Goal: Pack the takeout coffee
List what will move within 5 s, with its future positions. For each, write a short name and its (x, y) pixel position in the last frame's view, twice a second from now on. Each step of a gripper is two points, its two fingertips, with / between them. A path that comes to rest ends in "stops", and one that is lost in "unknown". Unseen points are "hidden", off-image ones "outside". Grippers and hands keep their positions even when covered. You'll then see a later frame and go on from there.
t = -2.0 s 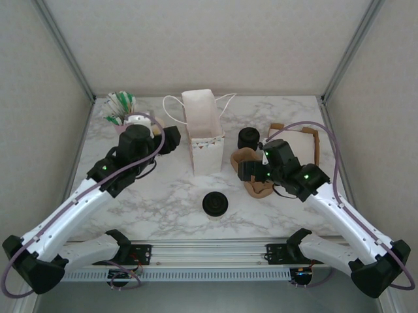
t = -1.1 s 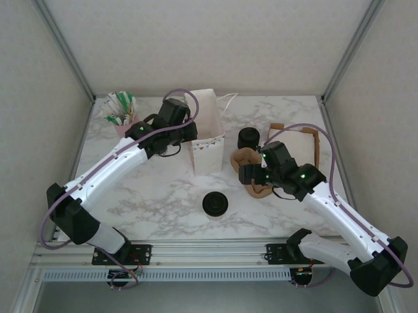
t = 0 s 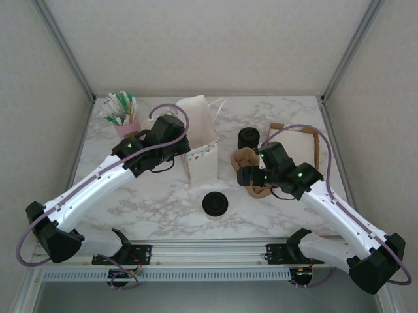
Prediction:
robot's left gripper: (183, 140)/(183, 140) (173, 145)/(187, 140) (149, 152)/(170, 146) (143, 160)/(164, 152) stops
robot's right gripper: (241, 176)/(263, 175) (242, 173)/(263, 173) (243, 167)/(262, 166) (244, 169)/(259, 166) (247, 171)/(260, 168) (247, 171)/(259, 169) stops

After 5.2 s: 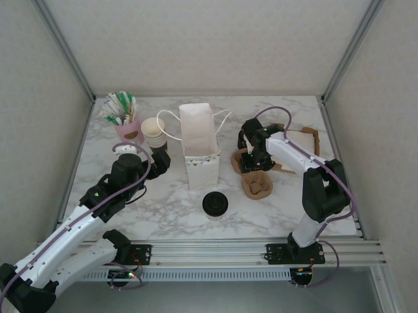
brown pulp cup carrier: (251, 173) (251, 174) (251, 174) (250, 173) (252, 162) (255, 144) (236, 121) (214, 110) (202, 112) (200, 121) (203, 128)
robot's left gripper: (143, 162)/(163, 153) (143, 162)/(164, 153) (143, 162)/(164, 153) (143, 162)/(164, 153) (141, 161)/(160, 152) (154, 168)/(167, 163) (169, 169)/(180, 164) (180, 172)/(191, 168) (172, 172)/(184, 168) (161, 171)/(174, 166) (161, 171)/(173, 166)
robot's right gripper: (246, 172)/(257, 170) (246, 174)/(257, 172) (247, 173)/(255, 172) (246, 172)/(254, 171) (250, 167)/(258, 166) (251, 146)/(260, 145) (237, 123)/(244, 123) (212, 110)/(219, 110) (199, 112)/(207, 112) (199, 122)/(207, 121) (199, 129)/(208, 128)

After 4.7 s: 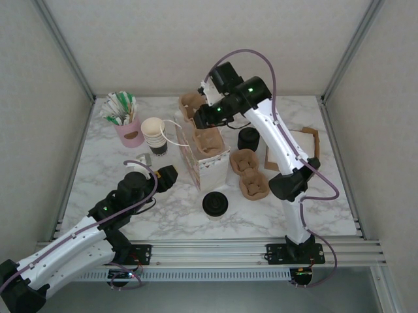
brown pulp cup carrier: (201, 125) (204, 130) (202, 138) (204, 143) (205, 148) (205, 151) (205, 153) (205, 157) stops
robot's left gripper: (161, 171)/(173, 166) (161, 171)/(173, 167) (160, 171)/(172, 166) (160, 171)/(173, 166) (161, 170)/(174, 165) (161, 171)/(174, 166) (161, 171)/(173, 167) (161, 172)/(174, 167) (163, 172)/(176, 167) (160, 164)/(174, 159) (155, 161)/(171, 156)
robot's right gripper: (198, 125)/(206, 124) (202, 131)/(210, 129) (198, 142)/(206, 139) (202, 146)/(209, 142) (203, 150)/(210, 146) (204, 158)/(211, 155) (203, 165)/(211, 162) (201, 165)/(213, 160) (196, 152)/(213, 145) (196, 138)/(220, 129) (214, 145)/(238, 134)

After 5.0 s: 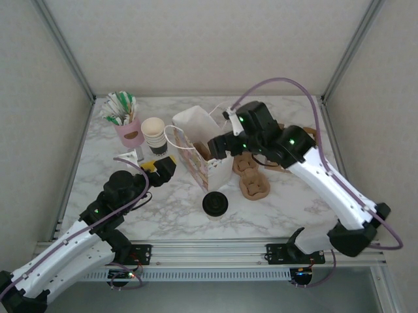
white paper bag with handles: (203, 148) (203, 147) (202, 147) (201, 143) (199, 139) stops
brown pulp cup carrier: (206, 159) (206, 159) (206, 159) (204, 155) (202, 151) stops
robot's left gripper: (155, 161)/(171, 156) (164, 169)/(183, 164) (170, 166)/(184, 161) (168, 151)/(182, 146) (164, 145)/(178, 139) (152, 153)/(170, 147) (151, 156)/(166, 153) (150, 160)/(165, 159) (158, 175)/(173, 172) stops
robot's right gripper: (213, 144)/(238, 134) (227, 176)/(249, 166) (223, 179)/(237, 173) (216, 176)/(229, 173) (218, 177)/(235, 173) (235, 178)/(259, 176) (244, 175)/(269, 173) (224, 186)/(246, 181) (209, 198)/(230, 188) (206, 206)/(226, 194) (206, 207)/(226, 195)

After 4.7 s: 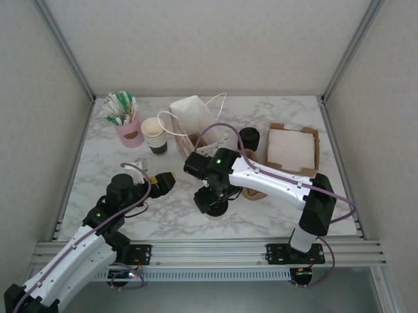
coffee cup with black lid: (215, 205) (215, 205) (215, 205) (215, 205) (216, 205) (217, 205) (217, 205) (213, 181) (209, 157) (208, 141) (209, 138)
robot's left gripper: (158, 177)/(173, 174) (158, 177)/(173, 174) (157, 177)/(173, 173) (157, 177)/(173, 173) (157, 177)/(173, 173) (157, 177)/(172, 173) (148, 169)/(165, 164) (143, 116)/(161, 109) (140, 70)/(155, 64) (152, 68)/(163, 65) (168, 82)/(176, 80)
robot's right gripper: (206, 207)/(227, 195) (205, 207)/(225, 195) (205, 207)/(224, 195) (206, 207)/(224, 196) (206, 209)/(224, 198) (208, 208)/(223, 198) (210, 207)/(226, 198) (210, 194)/(226, 185) (211, 162)/(228, 155) (208, 134)/(225, 128) (205, 122)/(221, 118)

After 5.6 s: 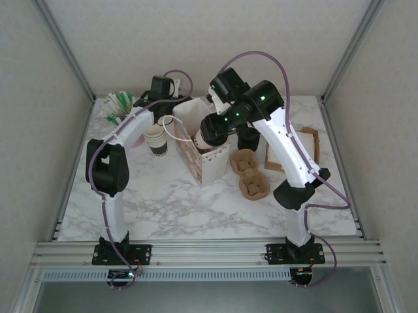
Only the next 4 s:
white paper bag with handles: (201, 142) (209, 156) (215, 168) stops
brown pulp cup carrier: (203, 153) (210, 166) (216, 177) stops
coffee cup with black lid: (211, 135) (215, 142) (218, 148) (220, 156) (222, 162) (223, 169) (222, 173) (221, 177) (220, 179)
robot's left gripper: (184, 104)/(191, 103) (197, 113)/(204, 113) (196, 121)/(204, 121) (175, 110)/(188, 108) (159, 138)/(170, 136) (175, 157)/(185, 156) stops
robot's right gripper: (208, 134)/(225, 129) (207, 139)/(224, 134) (213, 150)/(231, 144) (215, 156)/(232, 150) (217, 163)/(233, 157) (218, 170)/(234, 164) (218, 174)/(234, 168) (217, 177)/(232, 170) (217, 178)/(232, 172)

